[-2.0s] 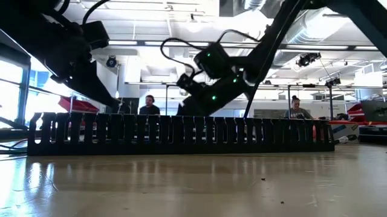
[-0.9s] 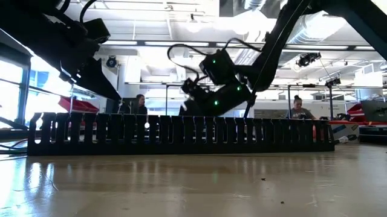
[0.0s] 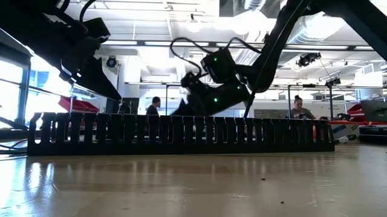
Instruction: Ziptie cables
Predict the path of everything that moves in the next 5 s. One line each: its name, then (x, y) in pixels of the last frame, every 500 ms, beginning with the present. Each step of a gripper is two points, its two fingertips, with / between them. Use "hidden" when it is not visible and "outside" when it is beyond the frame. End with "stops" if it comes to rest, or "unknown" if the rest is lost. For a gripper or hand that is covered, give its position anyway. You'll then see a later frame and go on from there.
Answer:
long black duct cover: hidden hidden hidden hidden (184, 86) (178, 84) (175, 99) (179, 107) (183, 112) (181, 113) (179, 112)
robot's left gripper: (120, 97)/(120, 97) (121, 96)/(121, 96) (123, 95)/(123, 95) (123, 67)/(123, 67) (108, 25)/(108, 25) (103, 32)/(103, 32) (113, 61)/(113, 61) (118, 100)/(118, 100) (120, 117)/(120, 117) (136, 87)/(136, 87) (154, 109)/(154, 109)
robot's right gripper: (158, 127)/(161, 127) (158, 140)/(163, 139) (163, 165)/(167, 161) (168, 140)/(171, 138) (170, 84)/(168, 89) (170, 78)/(165, 85) (173, 103)/(168, 108) (176, 106)/(170, 111) (181, 113)/(175, 117) (176, 118)/(171, 121) (176, 118)/(171, 121)

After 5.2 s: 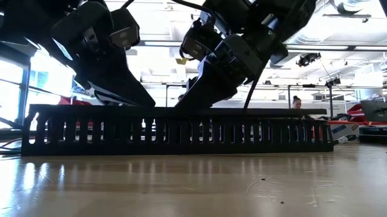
long black duct cover: (178, 112) (182, 110) (181, 110) (181, 110) (178, 107) (173, 107) (174, 105) (178, 99) (183, 93) (190, 87) (188, 87)
black zip tie: (264, 63) (265, 63) (266, 63) (267, 62) (272, 62) (274, 62) (272, 63) (267, 64) (264, 66) (267, 66) (268, 66)
robot's left gripper: (154, 107)/(154, 107) (154, 107)/(154, 107) (160, 93)/(160, 93) (159, 83)/(159, 83) (122, 69)/(122, 69) (95, 98)/(95, 98) (96, 108)/(96, 108) (108, 63)/(108, 63) (102, 83)/(102, 83) (90, 67)/(90, 67) (47, 103)/(42, 101)
robot's right gripper: (176, 117)/(171, 120) (176, 113)/(172, 120) (174, 113)/(172, 121) (173, 115)/(170, 122) (174, 109)/(170, 116) (175, 109)/(170, 116) (173, 110)/(169, 116) (156, 82)/(154, 92) (165, 83)/(163, 90) (182, 100)/(176, 103) (186, 80)/(180, 84)

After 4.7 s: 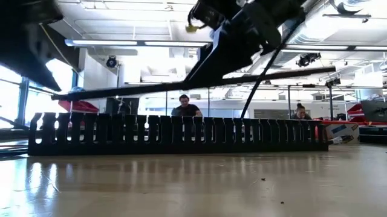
long black duct cover: (192, 84) (185, 89) (178, 94) (178, 99) (175, 107) (175, 107) (176, 103) (177, 111) (176, 113) (175, 111) (178, 113)
black zip tie: (268, 66) (268, 66) (267, 66) (271, 68) (272, 68) (270, 68) (270, 68) (285, 64) (273, 66) (256, 66) (261, 88)
robot's left gripper: (60, 88)/(59, 88) (49, 89)/(44, 87) (46, 77)/(46, 76) (57, 54)/(57, 54) (72, 93)/(72, 93) (81, 100)/(81, 100) (86, 94)/(86, 94) (87, 106)/(87, 106) (98, 119)/(98, 119) (109, 74)/(109, 74) (112, 111)/(112, 111)
robot's right gripper: (189, 88)/(182, 90) (173, 83)/(169, 89) (174, 94)/(169, 99) (174, 88)/(169, 93) (174, 109)/(169, 112) (173, 107)/(168, 111) (173, 104)/(169, 109) (173, 114)/(169, 118) (175, 116)/(170, 119) (168, 110)/(165, 115) (169, 115)/(167, 118)

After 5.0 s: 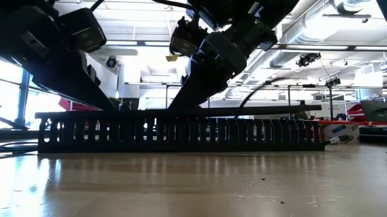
long black duct cover: (178, 113) (174, 113) (172, 113) (174, 113) (176, 112) (178, 114) (180, 116) (185, 117) (183, 117) (179, 116) (180, 114)
black zip tie: (261, 88) (275, 119) (283, 135) (282, 129) (282, 127) (287, 140) (292, 152) (296, 156) (292, 159) (289, 160) (294, 161)
robot's left gripper: (112, 111)/(112, 111) (115, 122)/(115, 122) (149, 112)/(149, 112) (152, 133)/(152, 133) (153, 80)/(153, 80) (154, 88)/(154, 88) (158, 105)/(158, 105) (168, 125)/(168, 125) (168, 118)/(168, 118) (163, 104)/(163, 104) (162, 124)/(162, 124)
robot's right gripper: (169, 115)/(167, 118) (170, 124)/(168, 126) (167, 123)/(165, 124) (168, 123)/(166, 126) (168, 105)/(168, 105) (179, 95)/(178, 95) (195, 118)/(195, 118) (196, 113)/(196, 113) (222, 93)/(222, 93) (240, 97)/(226, 100) (251, 137)/(236, 136)

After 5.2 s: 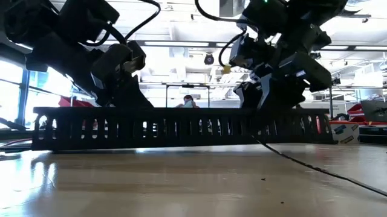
black slotted cable duct: (182, 130) (182, 132) (177, 134) (175, 134) (174, 134) (174, 134) (173, 134) (173, 131) (172, 128) (179, 133) (180, 133)
long black duct cover: (181, 112) (181, 117) (177, 118) (174, 117) (174, 117) (174, 117) (173, 117) (173, 115) (172, 112) (179, 114) (180, 116)
black zip tie: (298, 162) (279, 168) (276, 172) (264, 170) (257, 169) (255, 169) (252, 168) (244, 163) (236, 157) (212, 69) (207, 133)
bundle of cables: (152, 140) (152, 142) (148, 144) (147, 143) (146, 143) (146, 143) (146, 143) (145, 140) (145, 136) (150, 142) (151, 143)
robot's left gripper: (161, 124)/(161, 124) (163, 101)/(163, 100) (163, 104)/(160, 97) (162, 99)/(157, 92) (125, 111)/(110, 108) (70, 112)/(49, 113) (84, 126)/(70, 131) (88, 131)/(75, 135) (93, 122)/(82, 125) (87, 146)/(76, 153) (85, 146)/(72, 154)
robot's right gripper: (249, 131)/(236, 131) (244, 136)/(233, 134) (238, 157)/(227, 152) (232, 154)/(224, 151) (231, 154)/(223, 150) (229, 153)/(222, 149) (228, 152)/(221, 149) (231, 154)/(223, 150) (233, 163)/(226, 158) (222, 122)/(211, 116) (300, 112)/(291, 111)

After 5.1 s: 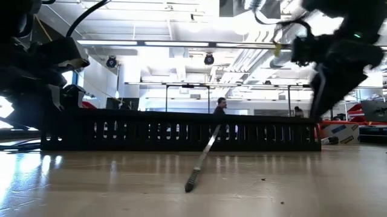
black slotted cable duct: (180, 133) (180, 133) (180, 133) (181, 133) (182, 134) (188, 134) (195, 134) (197, 134) (198, 134) stops
long black duct cover: (180, 116) (180, 116) (181, 115) (186, 106) (190, 101) (188, 106) (189, 102) (194, 90) (196, 84) stops
black zip tie: (206, 150) (211, 137) (216, 124) (233, 102) (244, 94) (236, 100) (216, 93) (203, 87) (201, 86) stops
bundle of cables: (151, 143) (151, 143) (151, 143) (151, 143) (152, 143) (157, 143) (166, 142) (169, 142) (170, 142) stops
robot's left gripper: (85, 146)/(72, 154) (86, 145)/(74, 152) (90, 142)/(78, 150) (92, 141)/(81, 149) (91, 143)/(81, 149) (91, 114)/(71, 120) (101, 82)/(92, 76) (105, 62)/(105, 58) (110, 64)/(110, 62) (115, 72)/(115, 72) (121, 67)/(121, 67)
robot's right gripper: (316, 117)/(309, 119) (297, 106)/(296, 126) (293, 86)/(288, 110) (286, 98)/(284, 108) (279, 92)/(279, 92) (283, 104)/(283, 105) (281, 99)/(281, 99) (272, 64)/(272, 64) (277, 50)/(277, 50) (278, 54)/(278, 54) (266, 49)/(266, 49)

